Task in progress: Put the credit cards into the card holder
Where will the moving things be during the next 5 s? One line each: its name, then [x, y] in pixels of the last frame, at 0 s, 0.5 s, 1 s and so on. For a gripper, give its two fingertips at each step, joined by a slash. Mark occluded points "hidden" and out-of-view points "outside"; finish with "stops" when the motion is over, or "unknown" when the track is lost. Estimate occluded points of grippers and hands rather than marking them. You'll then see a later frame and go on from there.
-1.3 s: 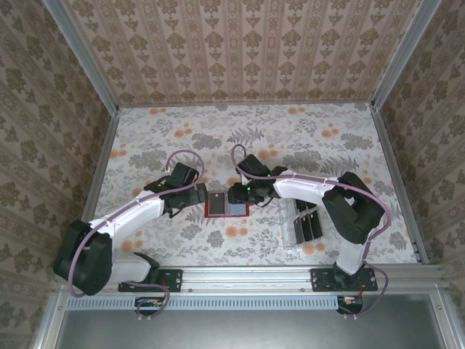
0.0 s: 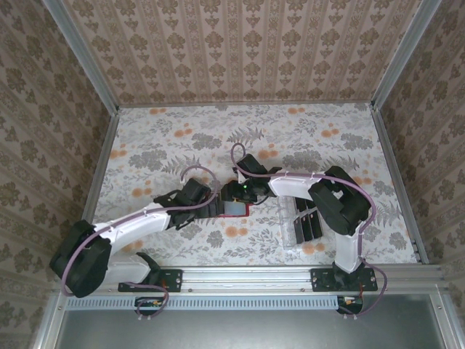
robot's left gripper: [189, 207]/[214, 205] [195, 210]/[219, 209] [199, 211]/[223, 211] [204, 208]/[228, 208] [203, 209]/[228, 209] [203, 209]/[227, 208] [201, 209]/[225, 209] [199, 209]/[224, 208] [200, 208]/[224, 207] stops
robot's right gripper: [223, 198]/[234, 200] [221, 198]/[232, 200] [220, 197]/[231, 200] [220, 197]/[231, 201] [223, 197]/[234, 200] [227, 194]/[238, 197] [226, 189]/[238, 191] [225, 195]/[237, 196] [220, 197]/[232, 198] stops

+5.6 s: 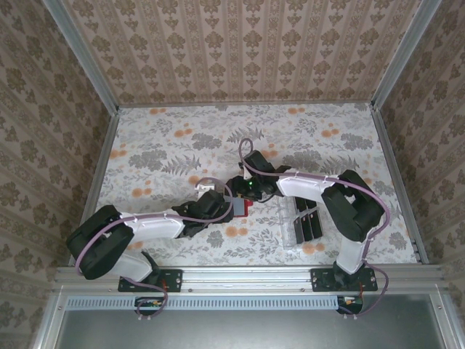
robot's left gripper: [203, 208]/[227, 207] [203, 208]/[227, 207] [203, 208]/[227, 207] [203, 208]/[227, 208] [202, 209]/[226, 206] [199, 209]/[223, 207] [192, 213]/[217, 211] [179, 214]/[203, 210] [174, 216]/[198, 210] [177, 203]/[202, 197] [180, 204]/[205, 199]
robot's right gripper: [226, 193]/[238, 196] [226, 196]/[238, 199] [223, 193]/[234, 196] [219, 190]/[229, 194] [226, 192]/[238, 196] [225, 193]/[238, 197] [214, 191]/[225, 195] [201, 194]/[213, 197] [205, 185]/[218, 187] [274, 203]/[285, 203] [299, 221]/[308, 221]

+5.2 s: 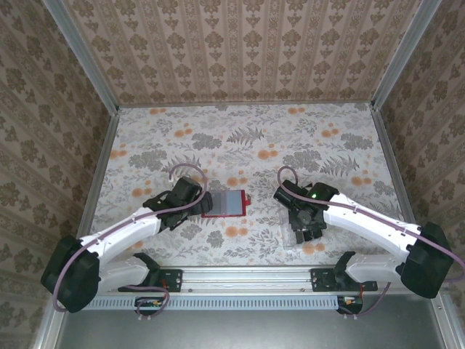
black credit card: [299, 230] [298, 230] [290, 222] [264, 201] [246, 199] [232, 198] [232, 199] [232, 199] [231, 198] [228, 195] [227, 195]
robot's left gripper: [180, 204]/[205, 199] [181, 204]/[206, 199] [181, 203]/[206, 199] [177, 203]/[202, 198] [170, 203]/[195, 198] [172, 202]/[198, 199] [187, 197]/[211, 196] [185, 203]/[210, 203] [181, 204]/[206, 203] stops
robot's right gripper: [300, 224]/[309, 224] [296, 225]/[301, 225] [297, 226]/[298, 226] [266, 197]/[267, 197] [225, 191]/[225, 191] [236, 197]/[236, 197] [235, 197]/[236, 197] [235, 197]/[236, 197] [235, 196]/[235, 196] [232, 192]/[232, 193] [230, 191]/[231, 192]

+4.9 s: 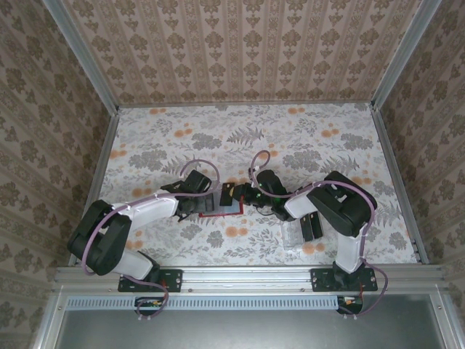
black credit card: [227, 194] [226, 197] [225, 199] [223, 200] [221, 201] [220, 202] [220, 203] [220, 203] [216, 203] [211, 203] [211, 203]
robot's right gripper: [231, 192]/[231, 192] [229, 193]/[230, 193] [229, 197]/[229, 198] [226, 201]/[226, 201] [222, 200]/[222, 200] [216, 197]/[226, 201] [223, 198]/[232, 200] [228, 199]/[230, 199] [225, 201]/[227, 201] [219, 202]/[220, 202] [214, 201]/[220, 201]

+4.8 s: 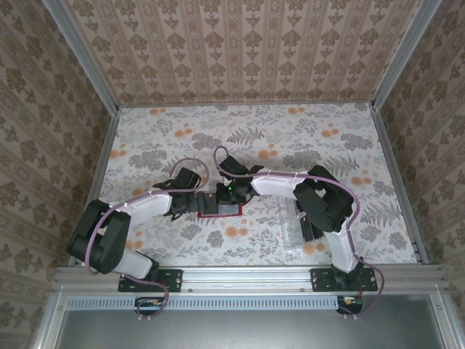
red card holder: [220, 204] [222, 203] [222, 203] [221, 203] [218, 204] [222, 203] [227, 203] [231, 202] [236, 202] stops
robot's left gripper: [174, 208]/[198, 204] [173, 206]/[197, 201] [177, 200]/[200, 194] [188, 197]/[209, 191] [194, 198]/[215, 192] [196, 198]/[217, 191] [207, 191]/[226, 185] [223, 191]/[242, 186] [231, 194]/[251, 190] stops
robot's right gripper: [218, 202]/[219, 202] [218, 190]/[228, 191] [240, 192]/[254, 193] [250, 196]/[251, 196] [248, 197]/[249, 197] [248, 198]/[248, 198] [245, 198]/[246, 198] [249, 195]/[251, 195] [254, 194]/[258, 195] [256, 193]/[261, 195] [254, 199]/[254, 199]

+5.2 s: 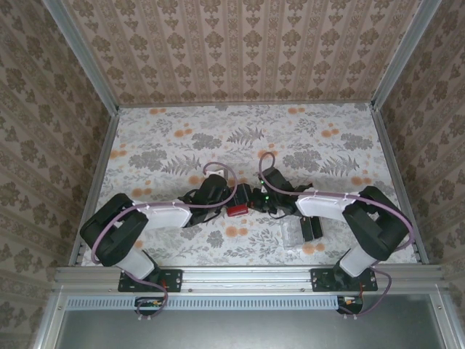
robot's left gripper: [228, 195]/[248, 190] [218, 186]/[238, 179] [201, 201]/[225, 199] [207, 207]/[231, 207] stops
robot's right gripper: [248, 203]/[248, 204] [243, 205]/[244, 205] [243, 207]/[244, 207] [243, 208]/[243, 208] [241, 207]/[242, 207] [249, 183]/[254, 184] [244, 190]/[252, 190] [250, 194]/[253, 194] [250, 194]/[250, 194] [239, 192]/[240, 192] [237, 195]/[238, 195]

